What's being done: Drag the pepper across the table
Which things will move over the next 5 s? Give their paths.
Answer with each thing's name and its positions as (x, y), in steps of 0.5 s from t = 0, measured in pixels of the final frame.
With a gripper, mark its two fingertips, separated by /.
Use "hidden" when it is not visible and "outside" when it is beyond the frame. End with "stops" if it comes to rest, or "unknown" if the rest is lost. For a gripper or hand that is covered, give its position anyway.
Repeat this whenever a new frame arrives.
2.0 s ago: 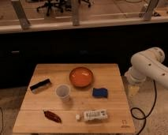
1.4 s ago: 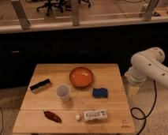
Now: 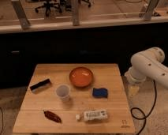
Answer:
robot's right gripper: (130, 98)/(125, 79) (130, 98)/(125, 79) (130, 98)/(125, 79) (130, 98)/(125, 79) (130, 98)/(125, 79) (130, 98)/(125, 79) (129, 98)/(124, 78) (118, 97)/(112, 78) (110, 96)/(103, 78) (103, 96)/(95, 78) (98, 96)/(89, 79)

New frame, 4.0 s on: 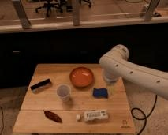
robot's right gripper: (110, 96)/(103, 78) (103, 96)/(95, 78) (98, 96)/(89, 79) (91, 97)/(81, 80) (86, 97)/(74, 82) (81, 98)/(67, 84) (78, 99)/(63, 88) (76, 102)/(59, 92) (74, 104)/(56, 96) (70, 106)/(52, 100) (67, 108)/(49, 104)

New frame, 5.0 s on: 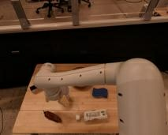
robot's right gripper: (67, 108)/(49, 104) (64, 110)/(46, 107) (63, 112)/(45, 110) (62, 114)/(43, 113) (62, 116)/(43, 114) (60, 117)/(41, 115) (60, 117)/(41, 116) (61, 117)/(42, 116) (60, 117)/(44, 116) (58, 116)/(47, 115) (59, 113)/(50, 113)

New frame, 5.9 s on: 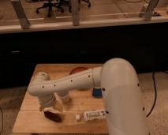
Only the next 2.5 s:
robot's right gripper: (61, 113)/(42, 114) (59, 114)/(40, 117) (57, 115)/(38, 120) (56, 115)/(38, 122) (57, 114)/(39, 122) (56, 115)/(41, 122)

